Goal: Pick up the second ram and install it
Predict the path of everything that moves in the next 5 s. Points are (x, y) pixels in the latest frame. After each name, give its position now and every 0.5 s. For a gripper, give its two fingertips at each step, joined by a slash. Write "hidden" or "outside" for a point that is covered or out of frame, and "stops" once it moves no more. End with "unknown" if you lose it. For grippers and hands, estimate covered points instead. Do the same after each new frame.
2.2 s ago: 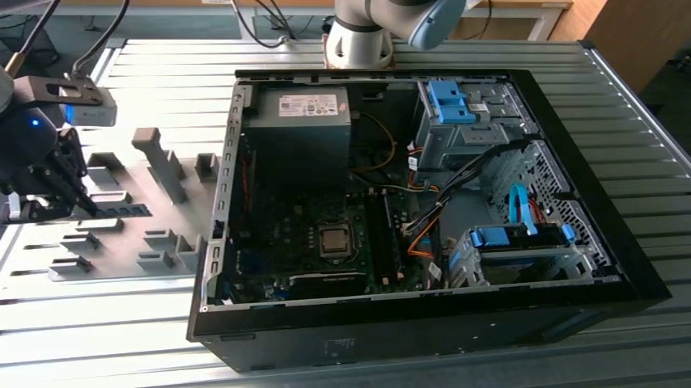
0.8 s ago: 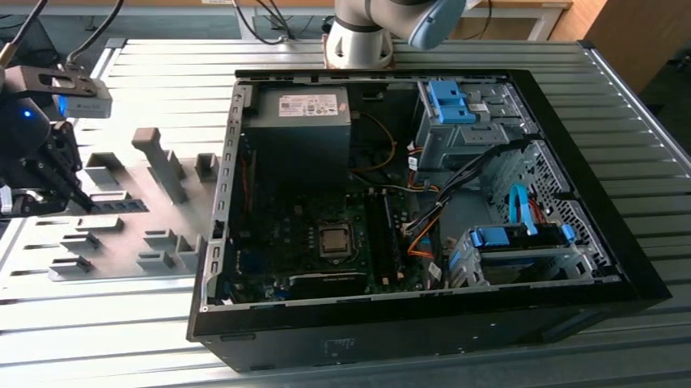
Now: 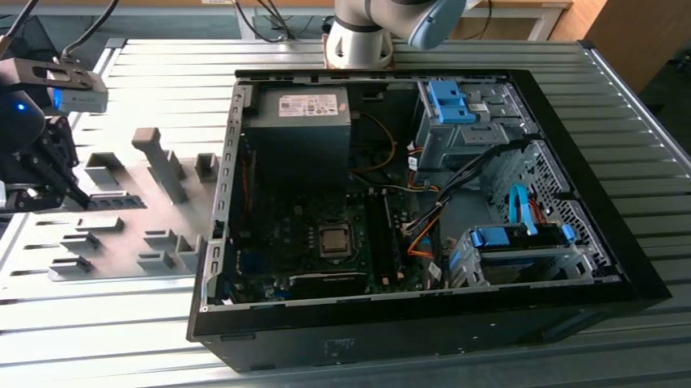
RAM stick: (85, 204) (83, 201) (80, 199) (76, 196) (73, 193) (71, 192) (70, 190) stops
gripper: (81, 212)/(80, 214) (79, 210)/(78, 212) (77, 208)/(76, 210) (74, 205)/(73, 207) (71, 202)/(70, 204) (68, 199)/(67, 202) (68, 199)/(67, 202) (68, 199)/(67, 202) (64, 195)/(63, 198) stops

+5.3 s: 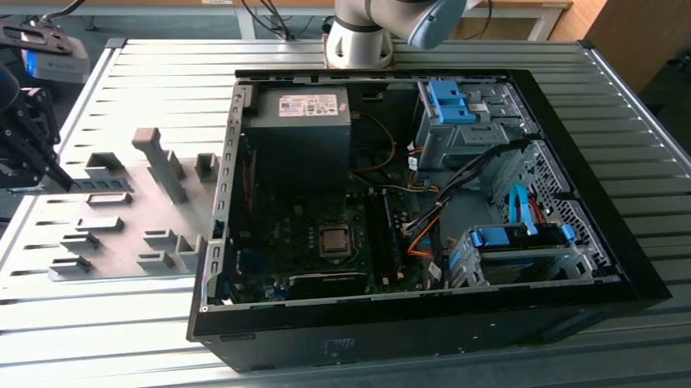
RAM stick: (67, 186) (65, 184) (62, 181) (60, 178) (57, 176) (54, 171) (50, 165) (46, 159) (36, 151) (23, 143) (16, 138)
gripper: (64, 195)/(63, 197) (64, 195)/(63, 198) (63, 193)/(61, 196) (59, 190)/(58, 193) (55, 186)/(54, 189) (50, 181)/(49, 184) (44, 176)/(43, 179) (38, 169)/(36, 172) (30, 162)/(29, 165) (22, 154)/(20, 157) (17, 149)/(15, 152)

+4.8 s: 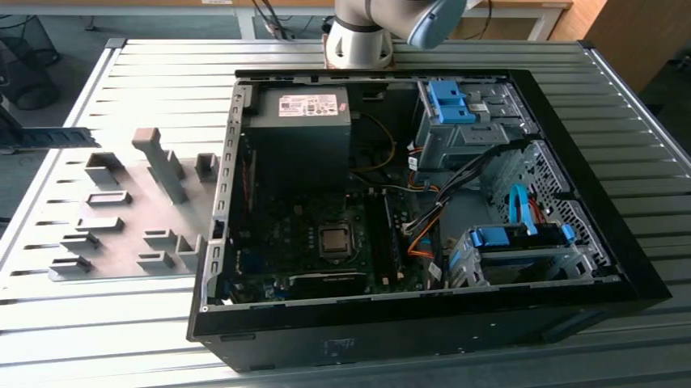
RAM stick: (15, 138) (16, 138) (18, 137) (22, 137) (28, 137) (34, 137) (40, 137) (44, 136) (48, 136) (53, 136) (57, 136)
gripper: (18, 149)/(16, 152) (17, 149)/(15, 152) (19, 148)/(17, 151) (25, 148)/(23, 151) (31, 148)/(29, 151) (37, 148)/(35, 151) (43, 148)/(41, 151) (47, 148)/(46, 151) (52, 147)/(50, 150) (56, 147)/(54, 150) (60, 147)/(59, 150)

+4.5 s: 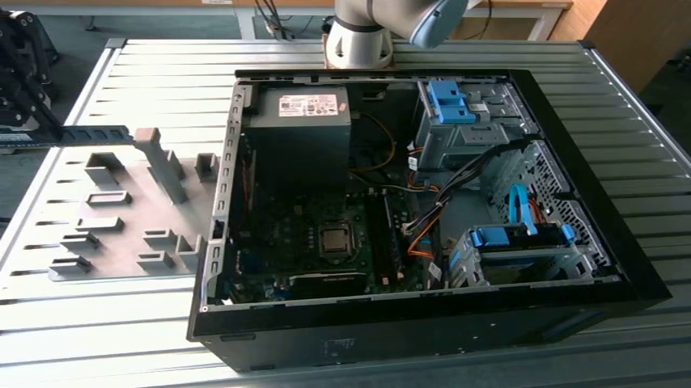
RAM stick: (53, 136) (57, 136) (62, 136) (67, 135) (72, 135) (78, 135) (83, 135) (89, 135) (94, 135) (99, 135) (104, 135)
gripper: (56, 147)/(54, 150) (60, 147)/(59, 150) (65, 147)/(63, 150) (69, 147)/(68, 150) (74, 147)/(73, 150) (79, 147)/(78, 149) (85, 146)/(83, 149) (90, 146)/(88, 149) (94, 146)/(93, 149) (99, 146)/(98, 149) (104, 146)/(103, 149)

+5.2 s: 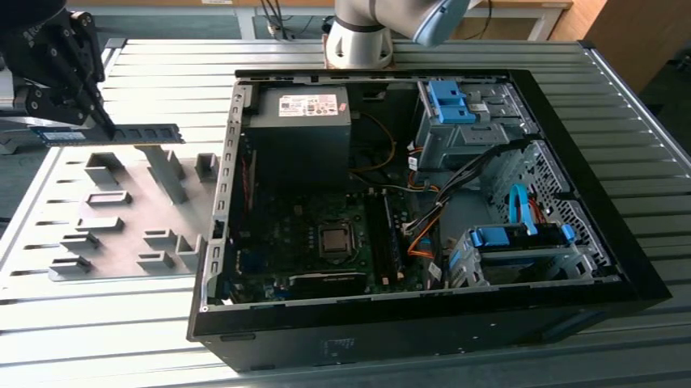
RAM stick: (106, 135) (112, 134) (118, 134) (123, 134) (128, 134) (134, 134) (140, 134) (147, 134) (156, 133) (164, 133) (174, 132)
gripper: (106, 146)/(105, 149) (112, 146)/(111, 148) (117, 145)/(116, 148) (123, 145)/(121, 148) (128, 145)/(127, 148) (133, 145)/(132, 148) (139, 145)/(138, 148) (146, 144)/(145, 147) (154, 144)/(153, 147) (163, 144)/(162, 147) (171, 144)/(170, 146)

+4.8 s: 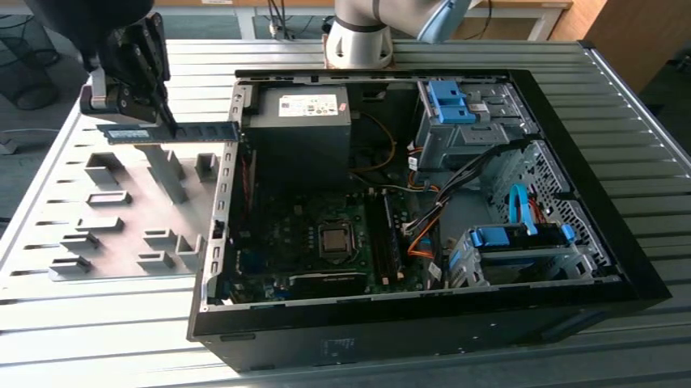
RAM stick: (170, 133) (182, 132) (194, 132) (205, 131) (214, 131) (224, 131) (235, 131) (245, 130) (257, 129) (268, 129) (280, 129)
gripper: (168, 144)/(167, 147) (177, 143)/(176, 146) (193, 143)/(192, 146) (203, 143)/(202, 145) (212, 142)/(211, 145) (222, 142)/(222, 145) (232, 142)/(232, 144) (243, 141)/(243, 144) (254, 141)/(253, 144) (265, 140)/(265, 143) (277, 140)/(277, 143)

